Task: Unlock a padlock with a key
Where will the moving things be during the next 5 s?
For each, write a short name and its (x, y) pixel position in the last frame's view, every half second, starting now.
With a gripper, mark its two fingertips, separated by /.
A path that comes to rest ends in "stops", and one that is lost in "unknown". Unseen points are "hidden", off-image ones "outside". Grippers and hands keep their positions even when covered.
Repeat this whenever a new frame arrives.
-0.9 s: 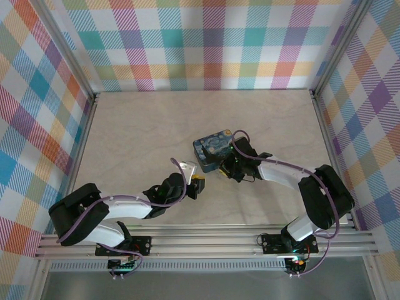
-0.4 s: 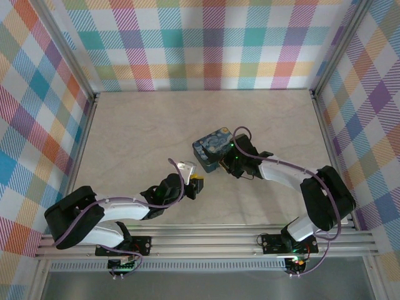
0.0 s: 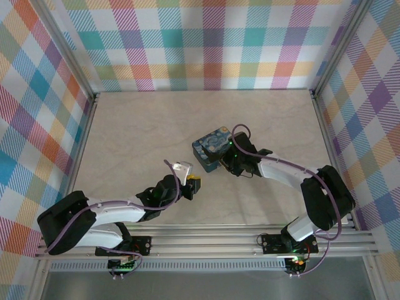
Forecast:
small blue padlock with key: hidden (223, 168) (224, 167) hidden hidden hidden hidden (173, 207) stops
robot's left gripper: (193, 174)/(200, 177) (189, 173)/(196, 176) (190, 167)/(197, 169) (187, 168)/(194, 171) (148, 155)/(172, 156) (112, 170)/(137, 163) (111, 175)/(136, 168) (114, 174)/(139, 168) (139, 138)/(161, 135) (130, 137)/(152, 136) (127, 139)/(149, 139)
robot's right gripper: (223, 160)/(224, 161) (226, 166)/(226, 167) (227, 166)/(228, 167) (232, 157)/(233, 157) (215, 158)/(216, 158) (170, 182)/(171, 182) (171, 206)/(174, 205) (174, 196)/(186, 190) (217, 154)/(239, 145) (271, 152)/(295, 152) (265, 148)/(288, 148)

